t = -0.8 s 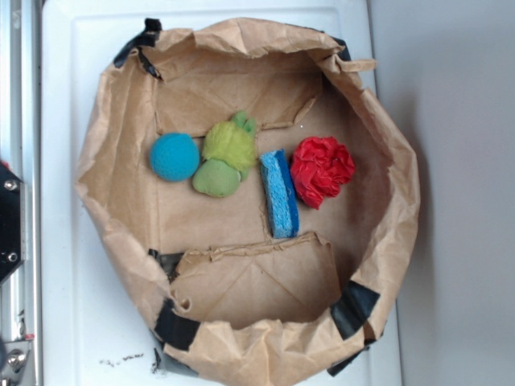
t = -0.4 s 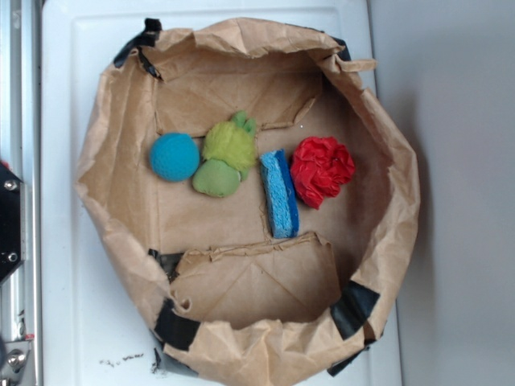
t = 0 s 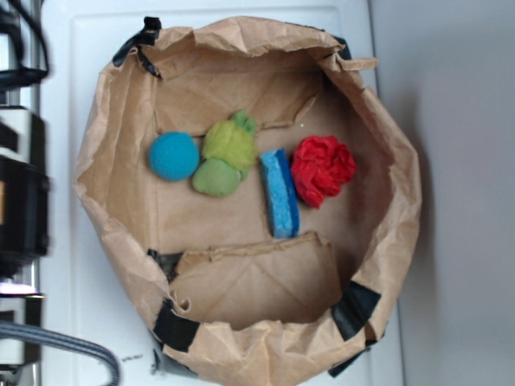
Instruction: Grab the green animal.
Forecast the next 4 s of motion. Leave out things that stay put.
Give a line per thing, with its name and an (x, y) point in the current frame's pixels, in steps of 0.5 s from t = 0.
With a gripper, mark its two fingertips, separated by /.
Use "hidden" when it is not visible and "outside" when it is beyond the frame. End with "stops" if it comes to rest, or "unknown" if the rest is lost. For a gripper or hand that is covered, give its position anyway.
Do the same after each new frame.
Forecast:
green plush animal: (224, 156) (224, 156) (224, 156) (224, 156) (224, 156) (224, 156) (222, 162) (208, 169) (205, 165)
blue ball: (174, 157) hidden hidden hidden (174, 157) (174, 157) (172, 158) (164, 159) (163, 154)
robot's right gripper: (25, 197)/(14, 338) (180, 152)/(165, 258) (194, 122)/(189, 220) (194, 123)/(190, 221) (229, 124)/(253, 207) (244, 116)/(274, 190) (238, 125)/(262, 194) (221, 151)/(241, 218) (227, 144)/(240, 204)

